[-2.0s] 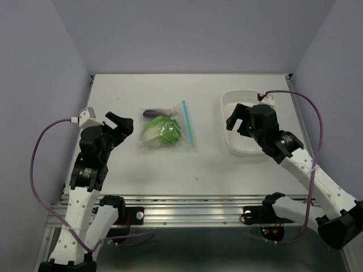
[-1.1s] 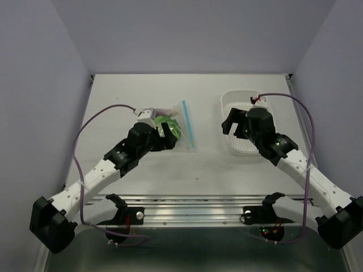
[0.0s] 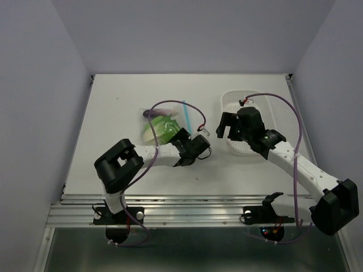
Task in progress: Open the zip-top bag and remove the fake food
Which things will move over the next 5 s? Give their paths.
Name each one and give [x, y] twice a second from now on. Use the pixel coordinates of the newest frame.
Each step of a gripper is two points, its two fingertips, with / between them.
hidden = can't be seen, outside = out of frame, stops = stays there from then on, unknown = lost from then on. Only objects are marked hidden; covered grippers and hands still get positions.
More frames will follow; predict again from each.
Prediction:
purple fake eggplant: [160, 113] [158, 113] [155, 113] [158, 113] [162, 116] [165, 117] [166, 118] [166, 118] [167, 118] [165, 119] [164, 122]
robot's left gripper: [172, 140]/[185, 151] [174, 137]/[182, 145] [178, 137]/[178, 137] [171, 128]/[171, 128] [172, 130]/[172, 130] [174, 132]/[174, 132] [175, 133]/[175, 133] [175, 133]/[175, 133] [176, 134]/[176, 134] [176, 135]/[176, 135] [175, 136]/[184, 141]
robot's right gripper: [218, 129]/[237, 131] [219, 130]/[238, 131] [219, 129]/[238, 131] [216, 131]/[234, 132] [211, 133]/[228, 135] [201, 136]/[216, 138] [192, 127]/[198, 131] [189, 128]/[193, 132] [187, 131]/[188, 132] [188, 129]/[188, 129] [188, 124]/[188, 124]

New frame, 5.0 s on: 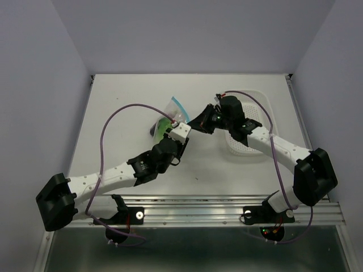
clear zip-top bag with blue seal: [171, 122] [173, 123] [174, 123] [174, 122] [175, 122] [179, 122] [182, 124] [183, 126] [185, 127] stops
green fake lettuce: [165, 131] [168, 132] [169, 132] [169, 131] [171, 131] [175, 131] [177, 131] [177, 132] [178, 134] stops
purple fake eggplant: [164, 122] [166, 122] [168, 122] [169, 122] [172, 121] [177, 120] [179, 121] [180, 123] [182, 124] stops
robot's left gripper: [175, 135]/[184, 141] [175, 129]/[191, 138] [187, 132]/[187, 132] [183, 132]/[183, 132] [183, 134]/[183, 134] [183, 137]/[183, 137] [181, 141]/[181, 141] [182, 143]/[182, 143] stops
robot's right gripper: [188, 124]/[188, 124] [188, 125]/[189, 126] [188, 126]/[189, 126] [185, 121]/[185, 121] [187, 115]/[188, 115] [196, 104]/[196, 104] [198, 97]/[199, 98] [197, 90]/[206, 96] [206, 105]/[220, 112] [197, 126]/[210, 132] [193, 128]/[207, 134]

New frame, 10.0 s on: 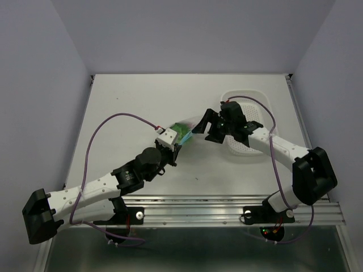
clear zip-top bag with blue seal: [185, 130] [185, 131] [183, 131] [182, 131] [180, 128] [177, 126] [171, 125] [172, 129] stops
green fake lettuce: [179, 135] [179, 138] [177, 139] hidden hidden [172, 132] [164, 131] [166, 136] stops
purple fake eggplant: [184, 125] [184, 124] [183, 123] [182, 122] [179, 120] [175, 118] [166, 116] [168, 121] [168, 121] [168, 121] hidden
robot's left gripper: [181, 144]/[181, 144] [177, 143]/[186, 149] [173, 132]/[192, 139] [174, 136]/[188, 140] [176, 130]/[176, 130] [157, 108]/[157, 108] [154, 106]/[154, 106] [166, 121]/[166, 121] [170, 122]/[170, 122] stops
robot's right gripper: [193, 131]/[204, 138] [198, 132]/[198, 132] [193, 127]/[193, 127] [192, 128]/[192, 128] [190, 131]/[190, 131] [194, 124]/[194, 124] [189, 126]/[189, 126] [187, 134]/[189, 133] [180, 127]/[193, 125] [175, 132]/[189, 130] [166, 134]/[179, 131]

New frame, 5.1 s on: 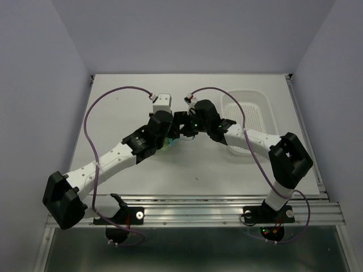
clear zip-top bag with blue seal: [171, 130] [170, 131] [170, 133] [171, 134] [173, 134] [176, 134] [177, 133] [178, 134] [180, 133] stops
green fake lettuce: [165, 136] [164, 137] [163, 138] [165, 139] [167, 139] [171, 138] [174, 136] [177, 134] [181, 132] [184, 133] [185, 134]
robot's left gripper: [169, 121]/[169, 121] [167, 124]/[167, 124] [169, 125]/[169, 125] [173, 127]/[173, 127] [175, 127]/[175, 127] [181, 127]/[181, 127] [172, 125]/[172, 125] [171, 125]/[171, 125] [172, 124]/[172, 124] [174, 123]/[174, 123] [178, 127]/[178, 127]
robot's right gripper: [165, 134]/[178, 132] [161, 138]/[173, 137] [158, 139]/[166, 138] [160, 140]/[161, 140] [164, 140]/[165, 140] [172, 139]/[172, 139] [171, 138]/[172, 138] [170, 132]/[170, 132] [179, 127]/[180, 127] [182, 127]/[183, 126] [179, 135]/[179, 134]

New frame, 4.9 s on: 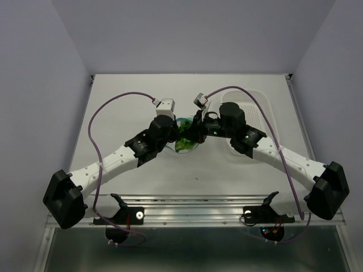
clear zip-top bag with blue seal: [183, 134] [181, 131] [181, 128] [182, 126] [173, 118] [163, 109] [165, 113] [169, 118] [169, 121] [168, 123] [167, 125]
green fake lettuce: [185, 135] [184, 130] [196, 103] [227, 83] [238, 92] [239, 106] [238, 116] [241, 117] stops
purple fake eggplant: hidden hidden [189, 123] [189, 121] [176, 115] [161, 108] [164, 112] [167, 114] [168, 116] stops
small light green fake vegetable: hidden hidden [185, 133] [184, 134] [171, 127] [157, 118] [160, 123] [162, 126] [163, 129] [162, 131] [161, 134]
robot's left gripper: [177, 126]/[177, 126] [176, 121]/[176, 121] [177, 119]/[177, 119] [174, 119]/[174, 119] [160, 100]/[160, 100] [151, 100]/[151, 100] [156, 105]/[156, 105] [164, 111]/[164, 111] [167, 113]/[167, 113] [168, 115]/[168, 115] [173, 115]/[173, 115]
robot's right gripper: [179, 134]/[179, 134] [180, 123]/[180, 123] [199, 101]/[199, 101] [227, 80]/[228, 80] [248, 87]/[248, 87] [241, 105]/[241, 105] [237, 114]/[253, 121] [196, 111]/[208, 108] [172, 125]/[180, 119] [167, 125]/[177, 120] [167, 124]/[178, 122]

